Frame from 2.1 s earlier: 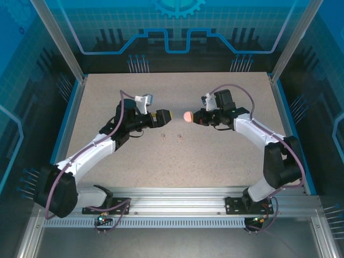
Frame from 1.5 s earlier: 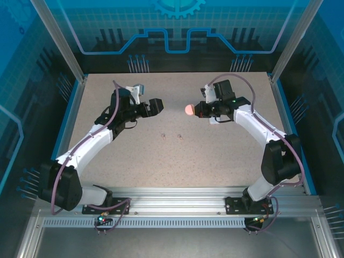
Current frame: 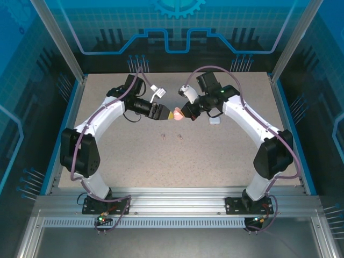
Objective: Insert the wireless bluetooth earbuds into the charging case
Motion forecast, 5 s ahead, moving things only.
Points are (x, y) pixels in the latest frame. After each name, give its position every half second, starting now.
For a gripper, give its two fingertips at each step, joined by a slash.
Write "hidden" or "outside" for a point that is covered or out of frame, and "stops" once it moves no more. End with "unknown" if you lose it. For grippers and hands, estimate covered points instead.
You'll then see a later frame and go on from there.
pink round charging case: (178, 114) (175, 118) (176, 118) (176, 118) (175, 118) (166, 113) (149, 96) (142, 87) (136, 80) (135, 79) (134, 78)
robot's left gripper: (168, 117)/(173, 117) (172, 118)/(176, 118) (173, 119)/(176, 119) (174, 119)/(176, 119) (174, 121)/(175, 122) (166, 115)/(167, 116) (146, 95)/(149, 96) (136, 83)/(140, 84) (136, 82)/(139, 83) stops
robot's right gripper: (182, 113)/(182, 113) (179, 115)/(179, 115) (179, 116)/(179, 116) (179, 116)/(179, 116) (180, 114)/(184, 111) (190, 111)/(199, 108) (171, 127)/(180, 125) (162, 132)/(170, 130) (162, 136)/(169, 134) stops

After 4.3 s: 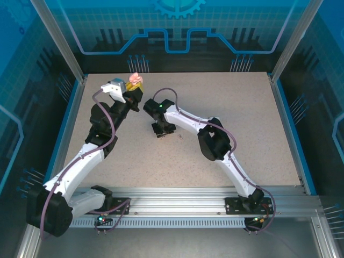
pink round charging case: (136, 80) (133, 78) (134, 79) (134, 79) (134, 79) (135, 81) (136, 82) (137, 83) (145, 86) (160, 90) (166, 89)
robot's left gripper: (136, 82)/(139, 83) (133, 81)/(137, 82) (134, 82)/(137, 83) (134, 82)/(137, 83) (134, 82)/(137, 83) (134, 83)/(138, 84) (134, 83)/(138, 84) (134, 84)/(138, 85) (142, 88)/(146, 90) (162, 94)/(165, 97) (166, 92)/(169, 95)
robot's right gripper: (161, 136)/(167, 134) (160, 137)/(166, 136) (163, 138)/(168, 137) (161, 137)/(167, 135) (159, 134)/(165, 134) (160, 136)/(166, 136) (161, 136)/(164, 136) (166, 135)/(167, 135) (176, 107)/(177, 107) (188, 78)/(190, 77) (175, 83)/(176, 83)

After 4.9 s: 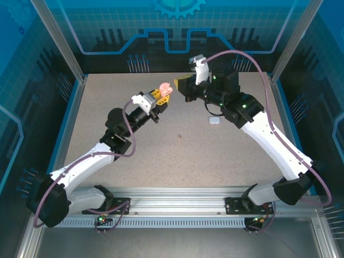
pink earbud: hidden hidden hidden hidden hidden (167, 87) (163, 86) (160, 85) stops
robot's right gripper: (178, 81)/(179, 80) (171, 84)/(172, 84) (170, 85)/(170, 85) (169, 87)/(170, 87) (168, 90)/(171, 89) (172, 85)/(184, 80) (193, 87)/(206, 88) (176, 128)/(184, 126) (178, 136)/(184, 134) (178, 138)/(183, 136) (178, 138)/(182, 136)

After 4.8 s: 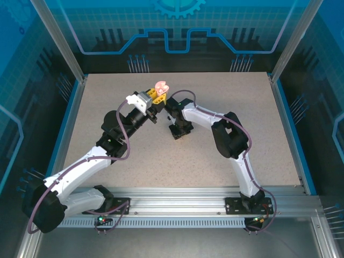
pink round charging case: (162, 88) (162, 88) (162, 88) (162, 89) (163, 89) (165, 91) (166, 93) stops
pink earbud: (160, 86) (160, 86) (160, 86) (160, 86) (161, 87) (164, 89) (165, 91) stops
robot's left gripper: (161, 91)/(164, 93) (161, 91)/(164, 93) (161, 91)/(165, 94) (161, 91)/(165, 94) (162, 92)/(165, 94) (164, 94)/(168, 97) (166, 96)/(169, 99) stops
robot's right gripper: (178, 138)/(182, 136) (179, 137)/(181, 136) (180, 137)/(181, 136) (184, 114)/(185, 114) (186, 91)/(187, 91) (184, 79)/(186, 78) (173, 85)/(174, 85) (169, 88)/(170, 88) (170, 90)/(171, 90) (170, 93)/(171, 93) (169, 94)/(175, 90)

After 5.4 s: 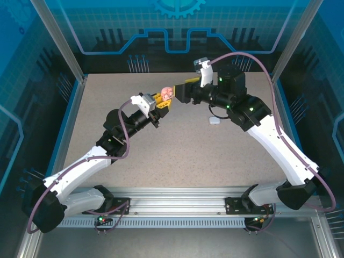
pink round charging case: (168, 94) (169, 96) (172, 101) (176, 111) (181, 118) (185, 118) hidden hidden hidden (186, 125) (186, 125)
robot's left gripper: (167, 96)/(170, 99) (168, 98)/(171, 101) (172, 101)/(174, 105) (176, 105)/(178, 107) (178, 121)/(181, 122) (184, 121)/(187, 121) (186, 126)/(188, 125) (174, 125)/(187, 124) (141, 105)/(159, 106) (108, 118)/(129, 118) (111, 125)/(130, 126)
robot's right gripper: (175, 87)/(186, 83) (169, 73)/(181, 71) (167, 90)/(177, 87) (202, 95)/(215, 97) (209, 120)/(221, 122) (211, 123)/(224, 126) (214, 121)/(226, 124) (214, 120)/(229, 124) (219, 112)/(239, 116) (225, 117)/(245, 117) (225, 121)/(244, 120)

